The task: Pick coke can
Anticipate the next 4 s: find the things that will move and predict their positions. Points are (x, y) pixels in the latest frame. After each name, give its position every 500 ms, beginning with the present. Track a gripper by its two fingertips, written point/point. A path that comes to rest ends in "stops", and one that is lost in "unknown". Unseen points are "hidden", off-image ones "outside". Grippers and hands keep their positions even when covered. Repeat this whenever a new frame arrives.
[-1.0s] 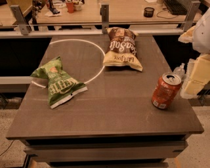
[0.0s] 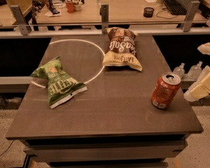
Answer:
robot gripper: (185, 97)/(199, 49) (188, 101)/(206, 58) (187, 107)/(204, 66) (182, 114)/(197, 73) (175, 115)/(192, 77) (169, 112)/(188, 78) (162, 106)/(180, 80) (155, 100)/(172, 81) (152, 94)/(168, 79)

